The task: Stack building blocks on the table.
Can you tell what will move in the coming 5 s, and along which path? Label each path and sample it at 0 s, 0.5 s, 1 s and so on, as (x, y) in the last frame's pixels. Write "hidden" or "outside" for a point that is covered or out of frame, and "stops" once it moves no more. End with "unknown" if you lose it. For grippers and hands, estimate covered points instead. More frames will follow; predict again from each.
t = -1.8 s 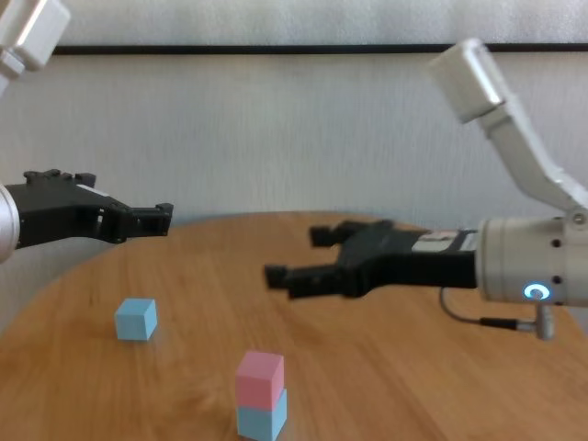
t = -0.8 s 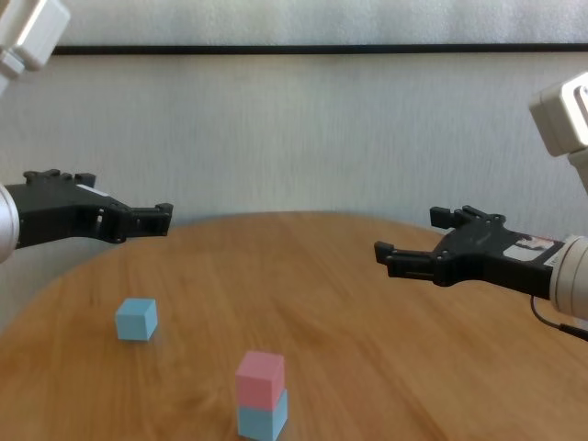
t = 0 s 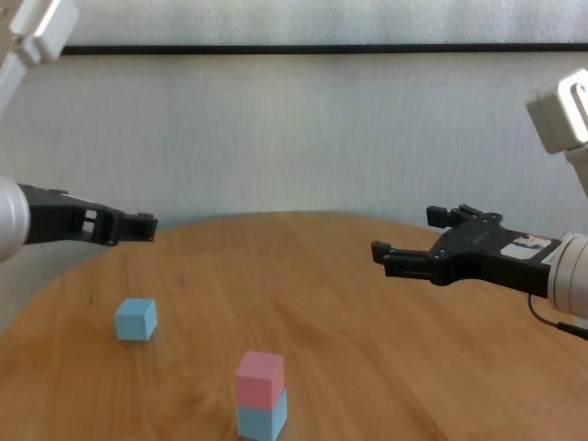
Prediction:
robot's left gripper: (99, 211) (100, 232) (117, 254) (133, 282) (130, 282) (127, 308) (134, 304) (133, 305) stops

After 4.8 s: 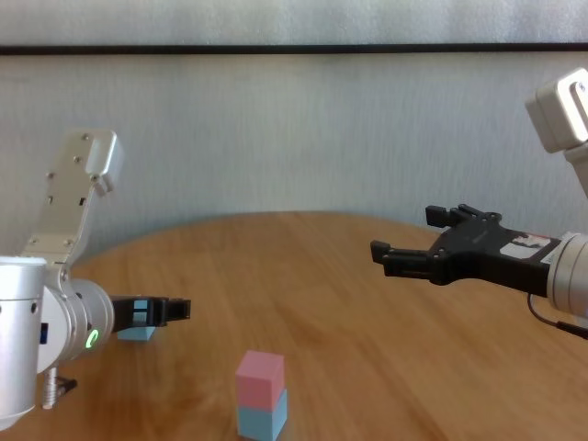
light blue cube: (136, 320) (139, 320) (141, 320) (142, 319) (149, 310) (168, 270) (205, 243) (241, 266) (249, 299) (257, 331) (255, 336)
robot's left gripper: (133, 309) (136, 308) (133, 309) (134, 308) (144, 299) (159, 248) (206, 219) (238, 257) (253, 293) (255, 321) (250, 316)

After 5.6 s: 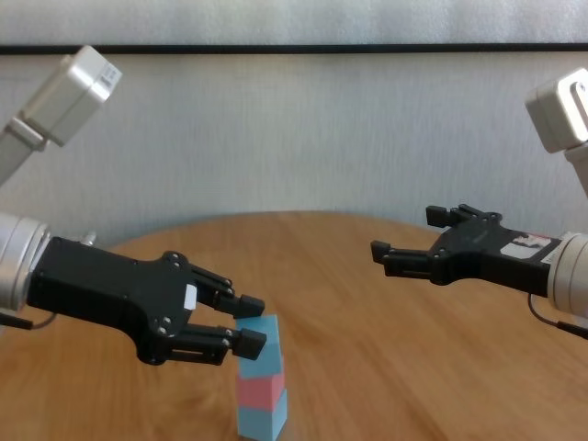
robot's left gripper: (254, 330) (245, 334) (254, 327) (253, 320) (252, 322) (254, 324) (254, 325) (258, 333) (256, 331) (257, 331) (247, 247)

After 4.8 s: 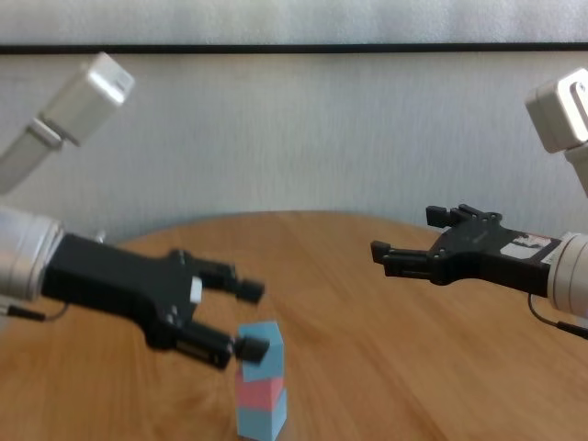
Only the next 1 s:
robot's left gripper: (255, 307) (226, 177) (216, 152)

